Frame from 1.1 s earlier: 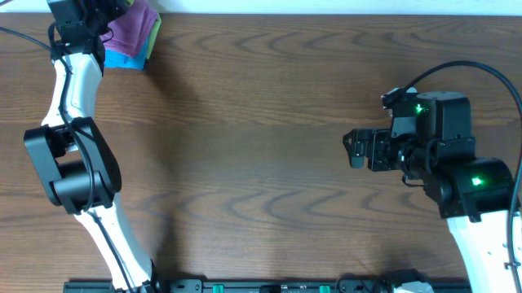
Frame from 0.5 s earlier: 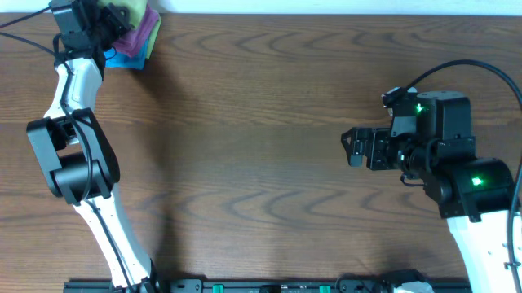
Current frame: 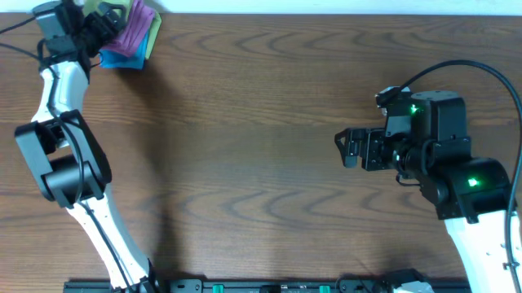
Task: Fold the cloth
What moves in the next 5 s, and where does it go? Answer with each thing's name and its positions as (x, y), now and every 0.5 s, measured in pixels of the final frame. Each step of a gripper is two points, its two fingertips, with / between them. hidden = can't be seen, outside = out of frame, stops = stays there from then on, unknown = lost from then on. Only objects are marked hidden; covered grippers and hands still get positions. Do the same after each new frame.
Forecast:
left gripper: (125, 10)/(95, 5) (127, 18)/(91, 9) (125, 23)/(85, 11) (113, 22)/(67, 10) (111, 36)/(60, 21) (120, 65)/(64, 48) (158, 137)/(102, 125) (156, 138)/(100, 126) (152, 142)/(97, 132) (165, 146)/(107, 150) (164, 161)/(118, 163)
right gripper: (335, 136)/(379, 101) (335, 133)/(380, 99) (335, 132)/(380, 98) (335, 132)/(380, 98) (362, 159)/(400, 128) (390, 187)/(428, 162) (415, 215)/(476, 207) (414, 218)/(475, 209) stops

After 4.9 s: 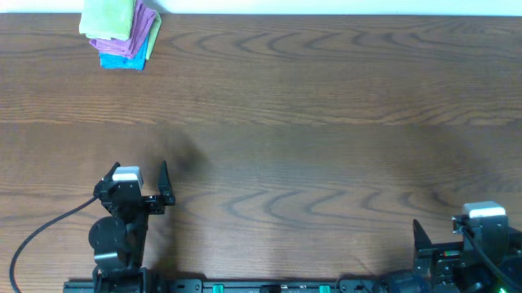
right gripper: (414, 220)/(475, 210) (414, 220)/(475, 210) (414, 220)/(475, 210) (414, 220)/(475, 210) (414, 220)/(475, 210) (398, 206)/(457, 197) (378, 190)/(435, 181) (365, 198)/(415, 189) (354, 204)/(395, 195) (352, 207)/(390, 197) (352, 207)/(390, 197)

